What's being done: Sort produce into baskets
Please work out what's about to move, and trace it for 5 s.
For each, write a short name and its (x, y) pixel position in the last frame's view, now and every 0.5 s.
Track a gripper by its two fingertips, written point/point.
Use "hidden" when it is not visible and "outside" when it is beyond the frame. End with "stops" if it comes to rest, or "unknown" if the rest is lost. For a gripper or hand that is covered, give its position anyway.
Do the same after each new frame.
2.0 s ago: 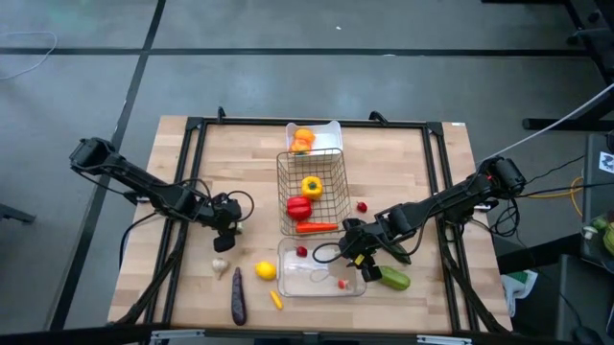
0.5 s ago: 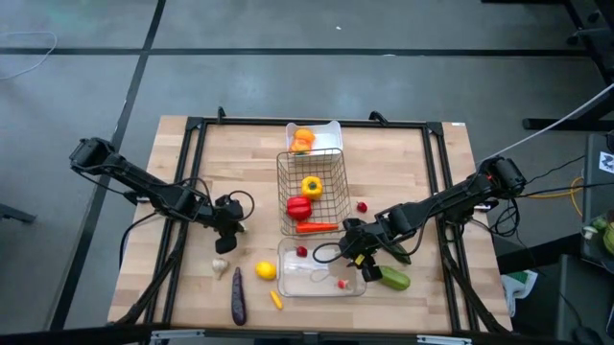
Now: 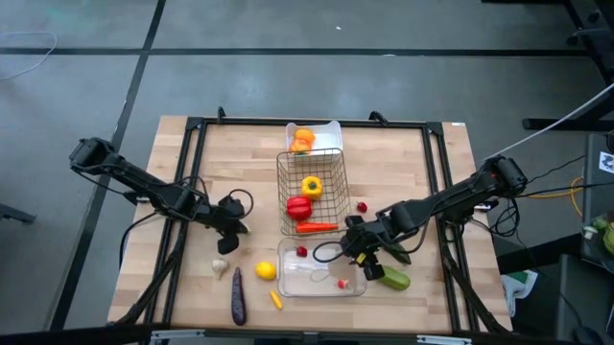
small white-green cabbage: (246, 228) (260, 234) (266, 251) (268, 239) (275, 237) (275, 238) (274, 239) (274, 239) (274, 239) (278, 245) (282, 252)
robot's left gripper: (248, 232)/(248, 232) (260, 234)/(260, 234) (269, 240)/(269, 240) (274, 247)/(273, 249) (266, 235)/(265, 246) (271, 232)/(271, 246) (276, 230)/(276, 243) (278, 231)/(277, 243) (278, 233)/(278, 241) (274, 230)/(274, 238) (278, 238)/(276, 247)
robot's right gripper: (350, 264)/(347, 253) (353, 252)/(351, 240) (356, 250)/(353, 239) (356, 250)/(353, 239) (356, 250)/(353, 239) (355, 251)/(352, 239) (355, 251)/(352, 239) (355, 251)/(352, 239) (358, 249)/(356, 238) stops

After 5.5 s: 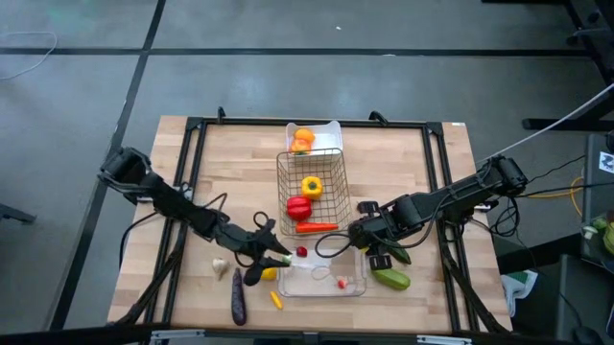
robot's right gripper: (363, 248)/(361, 236) (367, 247)/(366, 235) (375, 249)/(374, 238) (374, 254)/(374, 244) (372, 255)/(371, 244) (369, 255)/(368, 245) (369, 255)/(369, 246) (375, 252)/(375, 246) (367, 253)/(366, 246) (346, 262)/(344, 255) (346, 265)/(342, 253)

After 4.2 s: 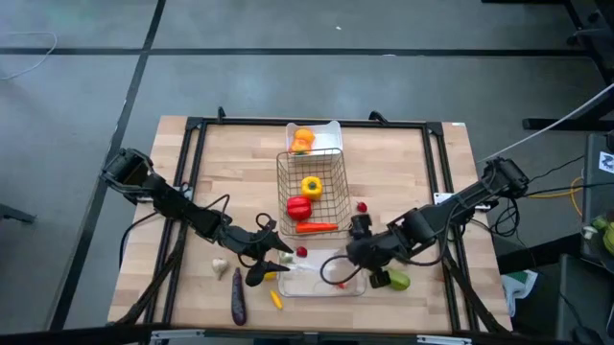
robot's left gripper: (293, 254)/(289, 270) (293, 254)/(289, 270) (294, 256)/(289, 273) (285, 280)/(276, 297) (268, 293)/(262, 308) (275, 293)/(269, 307) (279, 292)/(273, 305) (275, 290)/(271, 301) (274, 294)/(272, 298) (274, 297)/(273, 299) (266, 310)/(265, 312)

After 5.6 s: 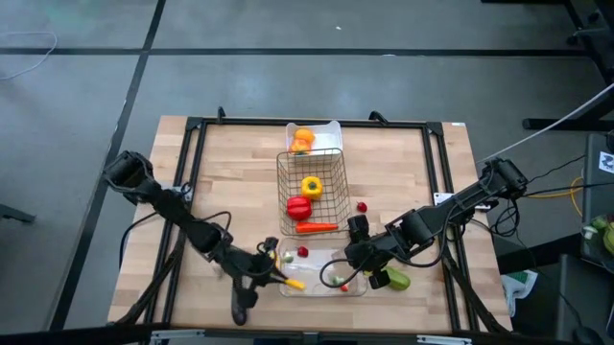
small yellow corn: (295, 284) (302, 269) stops
robot's left gripper: (287, 282)/(286, 284) (295, 266)/(294, 270) stops
robot's right gripper: (351, 263)/(347, 250) (353, 263)/(348, 249) (357, 254)/(354, 241) (371, 223)/(371, 210) (398, 206)/(400, 194) (379, 212)/(382, 201) (360, 205)/(364, 195) stops

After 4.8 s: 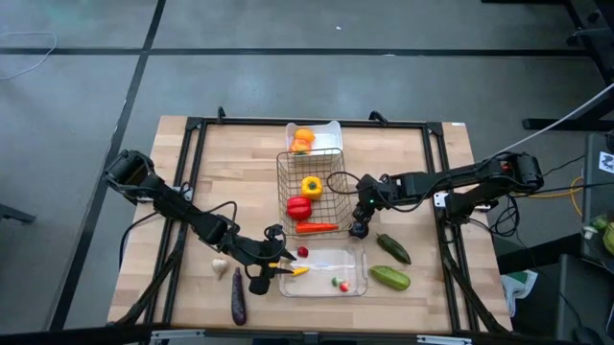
robot's right gripper: (357, 205)/(364, 197) (357, 208)/(363, 200) (358, 210)/(365, 202) (360, 210)/(363, 206) (372, 209)/(376, 205) (378, 206)/(381, 202) (357, 226)/(359, 221) (349, 254)/(348, 247) (349, 261)/(348, 255) (348, 264)/(348, 256) (348, 266)/(347, 254)

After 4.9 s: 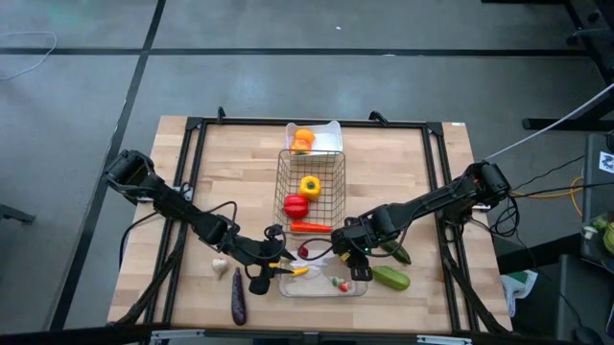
long purple eggplant: (238, 297) (238, 297) (238, 297) (238, 297) (238, 297) (238, 297) (238, 297) (236, 298) (235, 300) (239, 298) (260, 255)
robot's left gripper: (296, 261)/(293, 272) (297, 256)/(295, 272) (297, 257)/(294, 275) (246, 246)/(249, 263) (223, 259)/(233, 270) (230, 282)/(244, 288) (230, 286)/(245, 291) (231, 285)/(244, 290) (235, 286)/(241, 289) (242, 288)/(247, 292) (262, 250)/(266, 254)
robot's right gripper: (348, 266)/(347, 254) (348, 266)/(347, 254) (348, 266)/(347, 254) (348, 266)/(347, 254) (348, 266)/(347, 254) (351, 265)/(350, 253) (353, 265)/(352, 253) (353, 266)/(352, 253) (360, 258)/(358, 245) (369, 237)/(368, 223) (373, 232)/(373, 219)

